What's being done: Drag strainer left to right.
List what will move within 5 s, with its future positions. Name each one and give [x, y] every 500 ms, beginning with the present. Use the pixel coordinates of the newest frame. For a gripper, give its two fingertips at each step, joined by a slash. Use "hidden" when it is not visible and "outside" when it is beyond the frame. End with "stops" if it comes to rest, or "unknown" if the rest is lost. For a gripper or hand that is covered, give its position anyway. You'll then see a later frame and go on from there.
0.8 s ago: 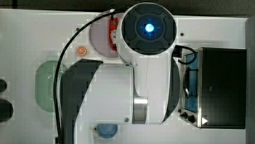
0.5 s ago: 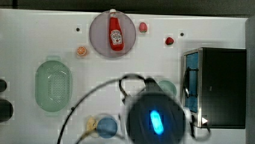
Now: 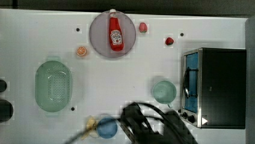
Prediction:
green oval strainer: [53, 86] [53, 86] [53, 86] [53, 86] [55, 87] [56, 86] [63, 85] [74, 85] [90, 85] [107, 84] [123, 83]
gripper: [155, 139]/[134, 109] [86, 95]/[70, 75] [55, 105]/[47, 86] [44, 96]/[41, 77] [65, 97]/[65, 81] [69, 95]/[68, 79] [74, 91]/[74, 75] [85, 95]/[86, 79] [97, 92]/[99, 76] [117, 92]/[119, 76] [138, 92]/[140, 77]

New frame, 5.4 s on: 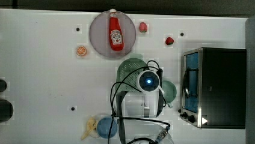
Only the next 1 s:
green oval strainer: [134, 83] [140, 84] [140, 85]
gripper: [144, 91]/[145, 75] [149, 94]/[150, 78] [144, 99]/[140, 82]

